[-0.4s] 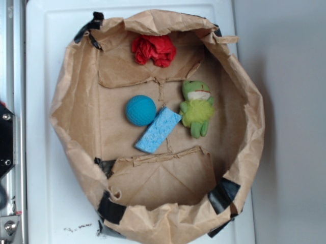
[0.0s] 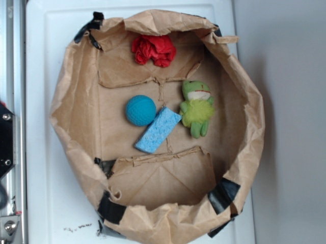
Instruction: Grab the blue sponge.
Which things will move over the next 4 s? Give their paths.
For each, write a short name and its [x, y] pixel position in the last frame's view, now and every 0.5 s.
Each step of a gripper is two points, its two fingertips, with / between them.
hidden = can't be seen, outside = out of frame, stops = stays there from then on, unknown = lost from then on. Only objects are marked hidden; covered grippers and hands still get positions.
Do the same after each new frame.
robot's right gripper: outside [58, 123]/[73, 202] [95, 118]/[126, 187] [106, 114]/[138, 170] [123, 125]/[155, 167] [135, 146]/[172, 177] [143, 151]/[177, 172] [144, 155]/[169, 171] [139, 128]/[157, 162]

